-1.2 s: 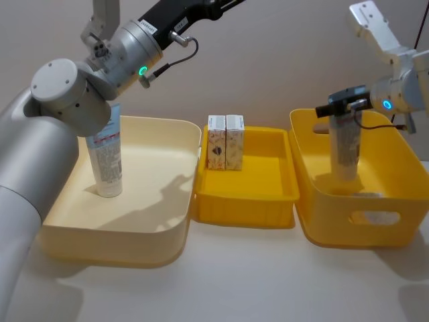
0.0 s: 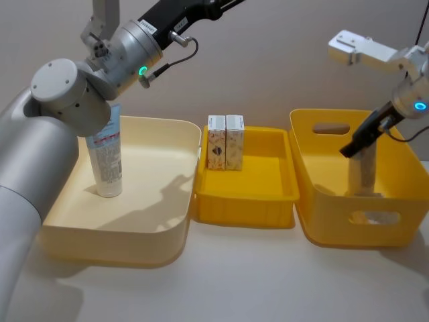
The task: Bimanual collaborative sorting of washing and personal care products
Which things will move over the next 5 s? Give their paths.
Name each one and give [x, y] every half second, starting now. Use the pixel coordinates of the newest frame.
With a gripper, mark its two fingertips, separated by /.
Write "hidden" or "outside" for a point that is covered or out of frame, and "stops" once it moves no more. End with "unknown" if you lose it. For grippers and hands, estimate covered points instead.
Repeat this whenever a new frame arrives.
white and blue tube: [363, 163] [358, 137] [354, 112] [349, 90] [346, 87] [344, 85] [348, 97] [354, 117] [363, 142] [363, 171] [349, 186]
robot's right gripper: [347, 154]/[371, 126] [364, 154]/[383, 123] [349, 106]/[371, 79] [339, 85]/[362, 59] [335, 81]/[358, 55] [334, 80]/[357, 54] [328, 77]/[351, 50] [334, 104]/[352, 74] [358, 144]/[374, 114] [382, 182]/[396, 153] [400, 181]/[414, 151]

